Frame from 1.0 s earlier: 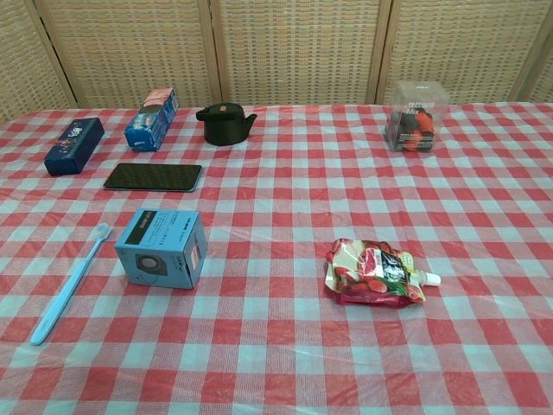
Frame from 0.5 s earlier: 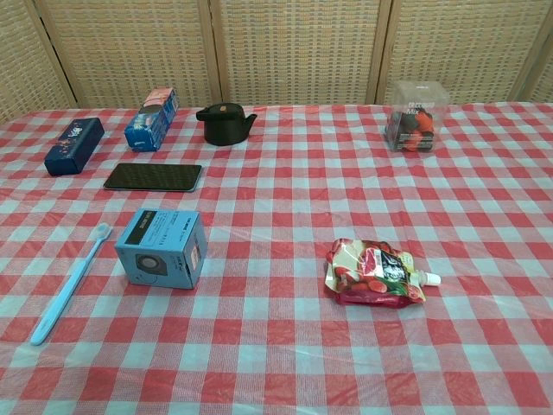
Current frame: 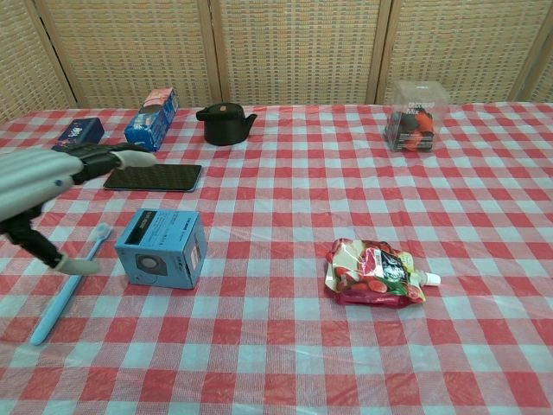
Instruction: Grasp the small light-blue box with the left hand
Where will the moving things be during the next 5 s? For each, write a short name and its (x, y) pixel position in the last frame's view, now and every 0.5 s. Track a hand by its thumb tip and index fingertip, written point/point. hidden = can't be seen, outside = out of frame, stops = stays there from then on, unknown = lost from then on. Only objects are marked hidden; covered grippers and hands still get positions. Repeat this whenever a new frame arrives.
small light-blue box: (162, 248) (162, 250) (152, 248) (158, 271) (179, 244) (184, 238) (187, 234) (173, 242) (171, 273) (198, 262) (200, 259)
left five-fingered robot hand: (98, 268)/(155, 160) (158, 271)/(197, 212) (147, 263)/(193, 205) (154, 278)/(199, 232) (167, 217)/(218, 125) (148, 254)/(203, 161) (164, 256)/(201, 190) (152, 254)/(192, 204) (147, 271)/(194, 227) (171, 237)/(212, 161) (140, 170)/(177, 80)

